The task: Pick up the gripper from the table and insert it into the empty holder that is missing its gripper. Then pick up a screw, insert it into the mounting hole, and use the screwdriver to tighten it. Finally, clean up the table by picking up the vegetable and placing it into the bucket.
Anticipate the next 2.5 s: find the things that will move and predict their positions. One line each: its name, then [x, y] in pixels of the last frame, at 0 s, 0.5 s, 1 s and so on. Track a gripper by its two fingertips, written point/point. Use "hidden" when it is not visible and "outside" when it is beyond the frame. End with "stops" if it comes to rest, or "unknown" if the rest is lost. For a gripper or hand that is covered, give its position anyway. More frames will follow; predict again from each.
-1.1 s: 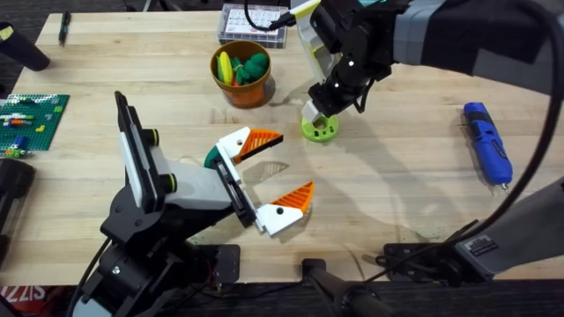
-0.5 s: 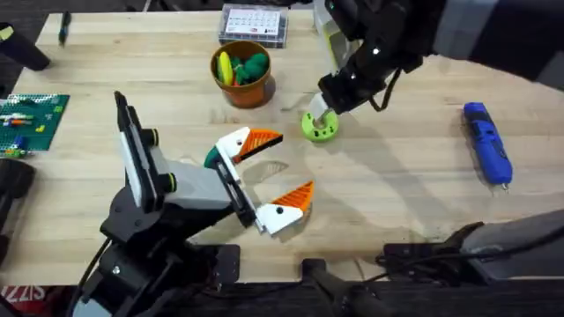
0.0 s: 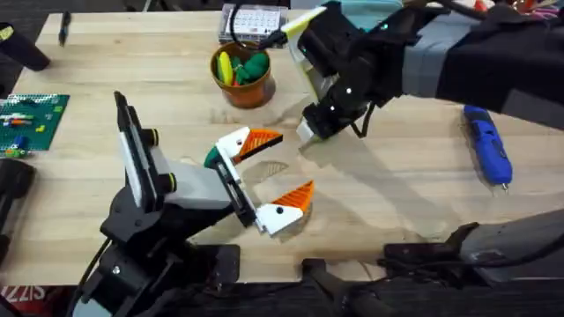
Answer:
right gripper: [304, 145]/[313, 135] [302, 146]/[311, 136] [304, 146]/[313, 135] [309, 144]/[317, 133] [316, 136]/[325, 127] [324, 126]/[332, 119]

